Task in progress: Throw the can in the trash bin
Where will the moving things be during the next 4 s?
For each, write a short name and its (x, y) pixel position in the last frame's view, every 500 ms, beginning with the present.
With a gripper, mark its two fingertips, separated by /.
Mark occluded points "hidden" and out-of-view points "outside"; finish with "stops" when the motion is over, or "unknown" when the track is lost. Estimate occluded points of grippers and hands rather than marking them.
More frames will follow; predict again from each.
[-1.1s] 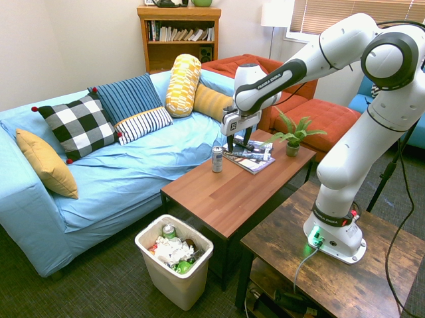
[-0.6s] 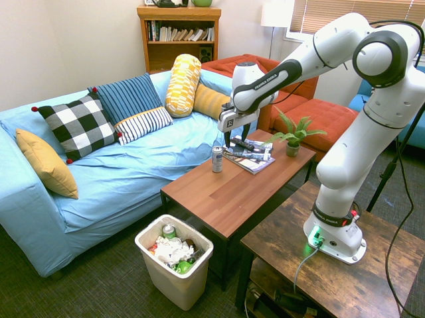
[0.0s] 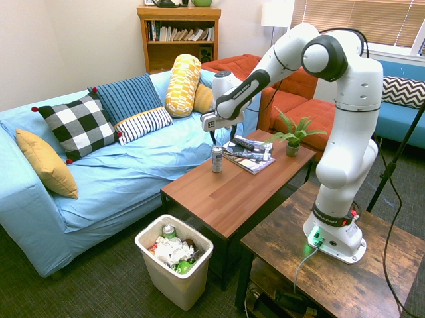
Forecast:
silver drink can: (217, 160) (217, 160) (217, 160) (217, 160) (217, 160) (218, 158) (202, 151) (176, 176) (171, 206)
robot gripper: (215, 144)/(232, 139) (210, 149)/(227, 143) (210, 152)/(226, 147) (211, 156)/(226, 151) (211, 157)/(226, 153) (213, 156)/(223, 153) (198, 150)/(207, 146) (171, 176)/(179, 171) (166, 207)/(174, 200)

